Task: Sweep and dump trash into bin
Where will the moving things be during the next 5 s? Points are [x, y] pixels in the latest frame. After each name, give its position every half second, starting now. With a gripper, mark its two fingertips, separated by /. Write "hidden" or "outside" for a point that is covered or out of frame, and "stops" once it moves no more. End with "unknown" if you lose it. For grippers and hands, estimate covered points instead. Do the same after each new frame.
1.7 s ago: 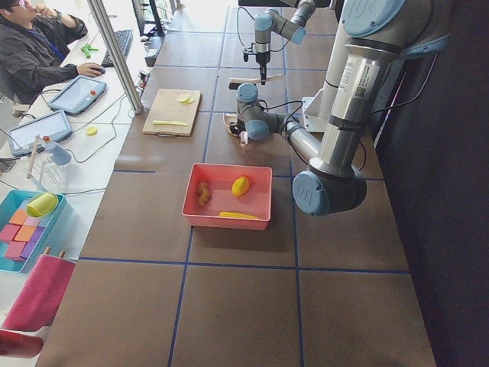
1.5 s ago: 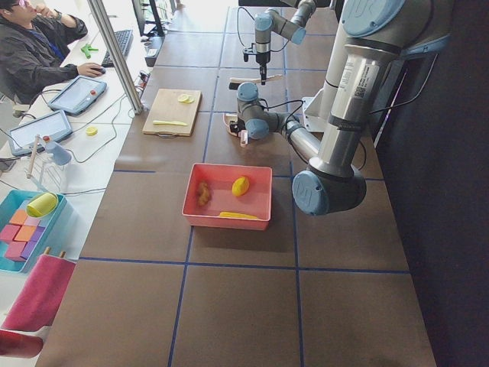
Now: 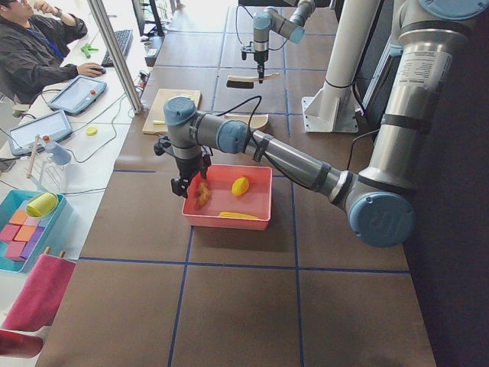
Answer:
hand brush with black bristles: [248, 80] [249, 67] [250, 54] [253, 45] [254, 42] stops
robot's left gripper: [187, 194]/[204, 177] [197, 260]/[207, 233] [210, 283]/[217, 254] [211, 283]/[218, 254] [213, 284]/[220, 255] stops
robot's right gripper: [262, 85]/[262, 82] [261, 74]/[260, 71] [261, 57]/[260, 54] [267, 46]/[266, 44] [267, 44]/[267, 42] [266, 44]/[266, 40] [262, 33]/[261, 27] [262, 8]/[260, 2] [265, 2]/outside stops

